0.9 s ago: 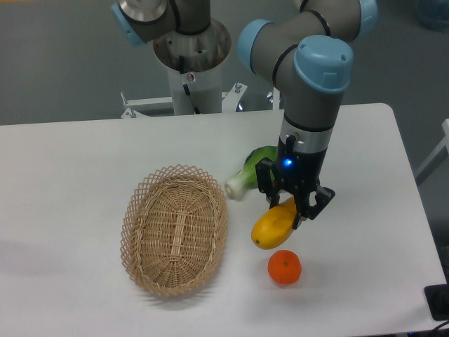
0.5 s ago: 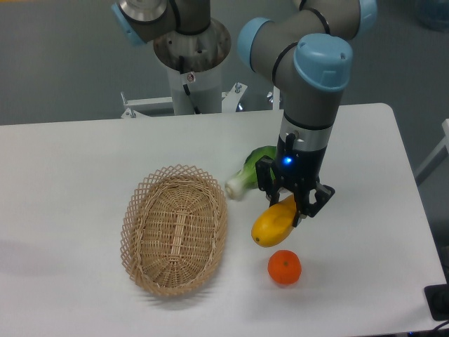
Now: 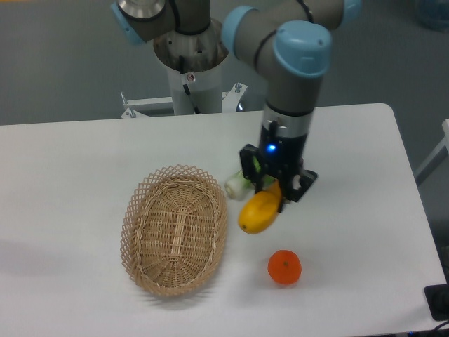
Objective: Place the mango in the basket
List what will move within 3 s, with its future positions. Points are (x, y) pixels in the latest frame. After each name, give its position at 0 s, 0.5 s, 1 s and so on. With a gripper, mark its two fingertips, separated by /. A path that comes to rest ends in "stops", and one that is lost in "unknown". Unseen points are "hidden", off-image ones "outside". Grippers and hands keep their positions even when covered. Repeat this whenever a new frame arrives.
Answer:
yellow mango: (261, 209) (197, 220) (176, 229) (165, 233) stops
gripper: (283, 208)/(263, 198) (215, 218)/(196, 210) (185, 234)/(169, 225) (181, 235)/(166, 224) (182, 238)/(160, 222) (188, 246)/(158, 226) (249, 240)/(213, 218)

